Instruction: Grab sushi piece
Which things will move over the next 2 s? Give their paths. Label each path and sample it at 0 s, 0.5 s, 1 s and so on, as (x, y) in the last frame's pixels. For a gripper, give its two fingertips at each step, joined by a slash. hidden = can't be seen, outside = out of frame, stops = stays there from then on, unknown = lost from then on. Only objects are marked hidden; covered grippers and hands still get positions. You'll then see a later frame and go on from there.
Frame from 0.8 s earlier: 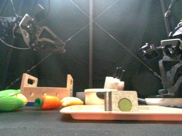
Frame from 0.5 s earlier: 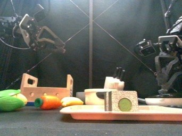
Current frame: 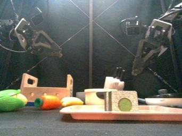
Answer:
left gripper: (61, 56)/(61, 50) (61, 57)/(61, 51) (60, 58)/(60, 52) stops
right gripper: (135, 75)/(133, 74) (131, 83)/(129, 82) (126, 92)/(124, 89) (122, 98)/(120, 96) (121, 98)/(119, 95)

